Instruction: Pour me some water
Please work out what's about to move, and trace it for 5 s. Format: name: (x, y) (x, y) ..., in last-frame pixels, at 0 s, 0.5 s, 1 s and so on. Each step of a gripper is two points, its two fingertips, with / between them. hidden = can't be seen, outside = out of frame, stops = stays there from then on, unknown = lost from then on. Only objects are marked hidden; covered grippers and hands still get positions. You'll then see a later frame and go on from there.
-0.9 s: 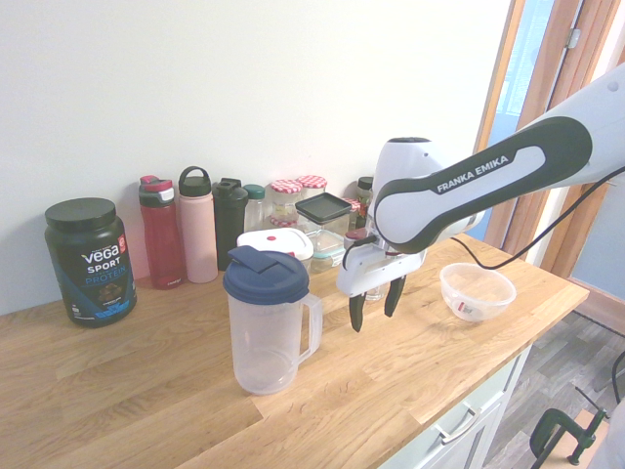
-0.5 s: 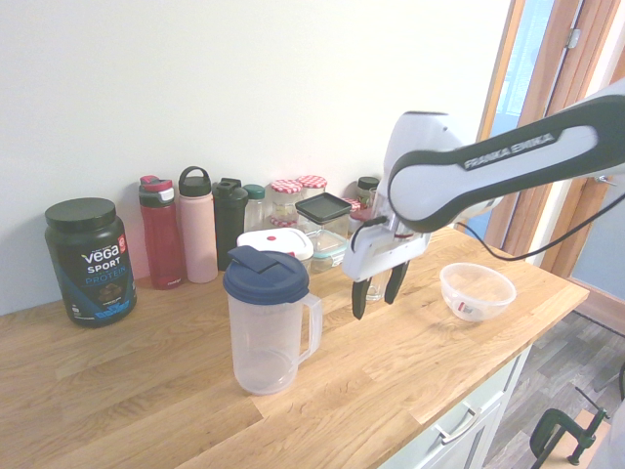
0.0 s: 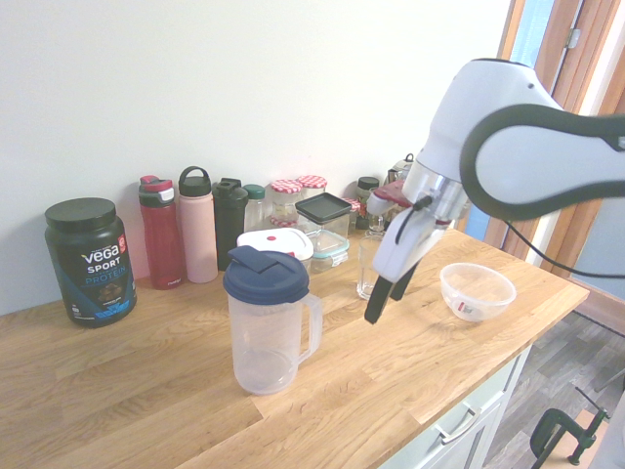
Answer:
clear pitcher with blue lid: (270, 320) (270, 320) (270, 320) (270, 320) (291, 304) (317, 283) (388, 257) (427, 239) (416, 228) (406, 218) (406, 215)
robot gripper: (370, 322)/(394, 300) (311, 348)/(343, 320) (302, 344)/(329, 319) (297, 337)/(318, 317) (321, 313)/(336, 298) (353, 284)/(362, 275) (426, 250)/(427, 243) (462, 227)/(459, 220) (447, 216)/(443, 210) (431, 206)/(426, 201) (430, 201)/(424, 197)

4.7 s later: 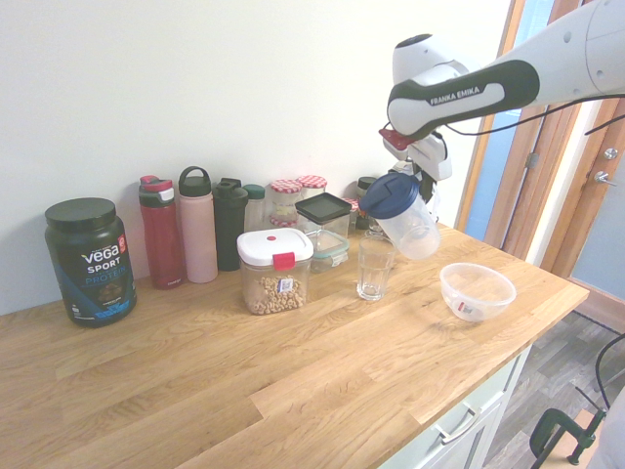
clear pitcher with blue lid: (402, 215) (408, 215) (414, 215) (419, 215) (427, 213) (437, 208) (453, 178) (409, 220) (365, 262) (324, 301) (299, 328)
robot gripper: (426, 202)/(421, 198) (431, 201)/(426, 197) (437, 199)/(432, 195) (443, 197)/(437, 193) (451, 195)/(445, 191) (463, 190)/(457, 186) (485, 162)/(480, 157) (442, 214)/(441, 208) (399, 266)/(402, 258) (358, 313)/(365, 305) (332, 341)/(340, 332)

